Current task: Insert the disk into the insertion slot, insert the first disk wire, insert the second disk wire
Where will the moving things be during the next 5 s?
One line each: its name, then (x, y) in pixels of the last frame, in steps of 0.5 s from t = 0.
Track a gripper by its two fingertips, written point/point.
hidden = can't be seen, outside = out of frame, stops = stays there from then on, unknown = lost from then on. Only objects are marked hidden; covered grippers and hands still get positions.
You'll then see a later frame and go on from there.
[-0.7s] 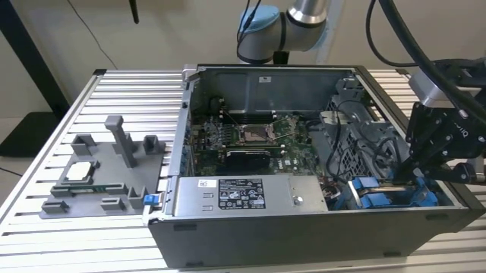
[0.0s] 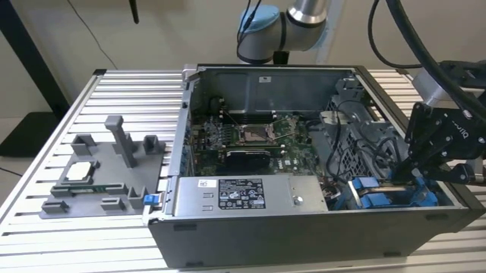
gripper: (403, 174)/(403, 174) (402, 172)/(402, 172) (401, 171)/(401, 171) (400, 173)/(400, 173) (398, 174)/(398, 174) (398, 173)/(398, 173) (400, 173)/(400, 173) (400, 174)/(400, 174) (400, 176)/(400, 176) (393, 150)/(413, 199) (393, 149)/(414, 198)

